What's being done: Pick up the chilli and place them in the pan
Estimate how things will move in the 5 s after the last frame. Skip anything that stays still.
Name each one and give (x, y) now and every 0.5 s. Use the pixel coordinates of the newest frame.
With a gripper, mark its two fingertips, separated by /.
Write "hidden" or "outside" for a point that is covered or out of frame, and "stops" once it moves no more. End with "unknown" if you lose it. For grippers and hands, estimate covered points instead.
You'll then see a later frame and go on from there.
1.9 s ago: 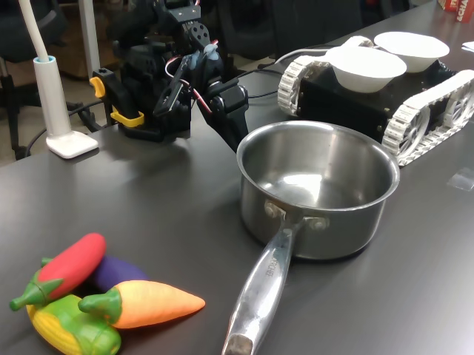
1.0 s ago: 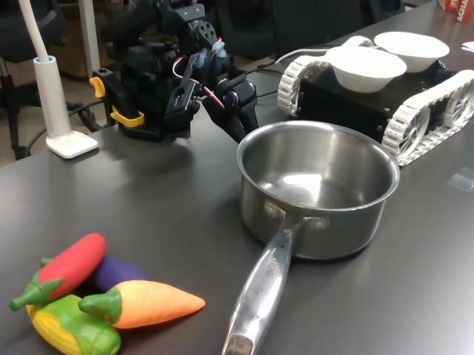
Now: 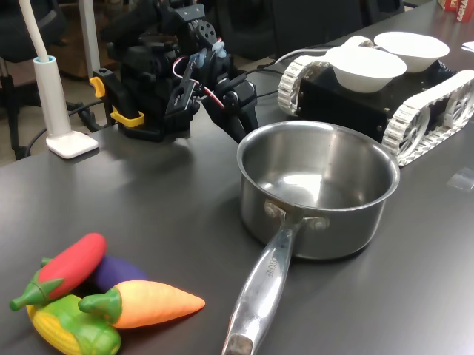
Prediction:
black robot gripper: (251, 149)/(254, 148) (246, 152)/(248, 151) (241, 143)/(244, 143) (244, 131)/(247, 130) (248, 113)/(250, 112) (250, 81)/(253, 80) (250, 52)/(253, 50) (238, 32)/(241, 30) (220, 28)/(222, 26) (195, 37)/(198, 37) (158, 54)/(160, 55)

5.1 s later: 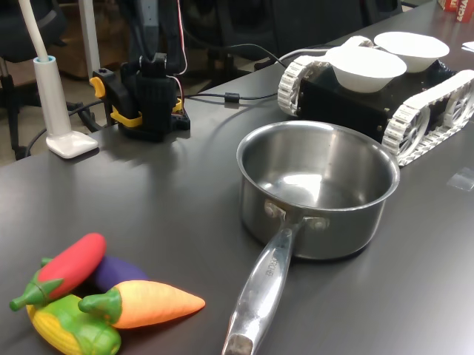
red toy chilli: (64, 271) (64, 271) (64, 271) (64, 271) (64, 271) (64, 271) (64, 271) (64, 271) (64, 271) (62, 270) (55, 268)
orange toy carrot: (142, 304) (142, 304) (142, 304) (142, 304) (142, 304) (142, 304) (142, 304) (142, 304) (142, 304) (142, 307) (141, 316)
yellow and green toy corn: (74, 326) (74, 326) (74, 326) (74, 326) (74, 326) (74, 326) (74, 326) (74, 326) (74, 326) (70, 325) (61, 322)
black robot gripper: (150, 58)/(151, 59) (112, 78)/(113, 80) (70, 119)/(70, 121) (30, 153)/(31, 154) (13, 177)/(27, 174) (11, 195)/(46, 184) (20, 213)/(69, 198) (38, 233)/(89, 220) (50, 253)/(100, 245) (55, 263)/(99, 259) (57, 260)/(90, 262)

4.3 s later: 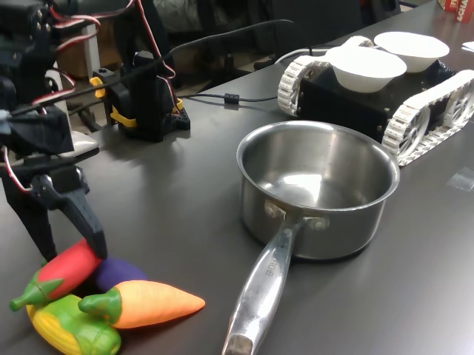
red toy chilli: (64, 271) (58, 269) (51, 266) (47, 253) (51, 197) (55, 141) (72, 76) (108, 17) (160, 0) (217, 0) (240, 1)
orange toy carrot: (142, 304) (141, 312) (140, 321) (139, 327) (138, 326) stops
yellow and green toy corn: (74, 326) (65, 323) (56, 320) (48, 318) (47, 319) stops
black robot gripper: (54, 264)/(102, 257) (56, 261)/(93, 261) (59, 259)/(85, 264) (63, 246)/(79, 256) (73, 193)/(83, 203) (83, 140)/(88, 150) (102, 75)/(104, 84) (122, 26)/(123, 33) outside outside outside

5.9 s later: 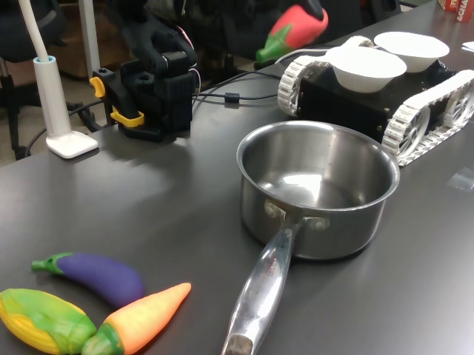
red toy chilli: (296, 31) (311, 88) (313, 121) (313, 132) (313, 132) (305, 192) (287, 200) (284, 197) stops
black robot gripper: (302, 24)/(321, 18) (314, 83)/(337, 76) (315, 117)/(338, 112) (316, 128)/(339, 124) (316, 130)/(341, 122) (326, 122)/(353, 91) (323, 125)/(357, 69) (318, 108)/(339, 69) (313, 86)/(315, 74) (301, 86)/(304, 80) (289, 97)/(292, 94)

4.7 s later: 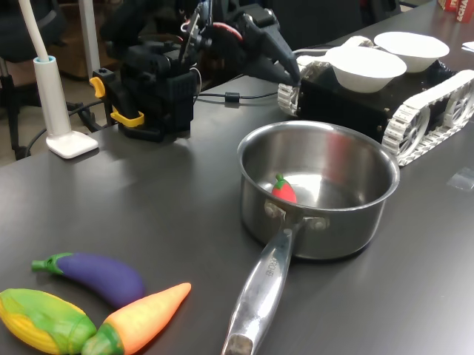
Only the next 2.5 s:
black robot gripper: (297, 86)/(299, 82) (284, 105)/(287, 101) (271, 124)/(274, 121) stops

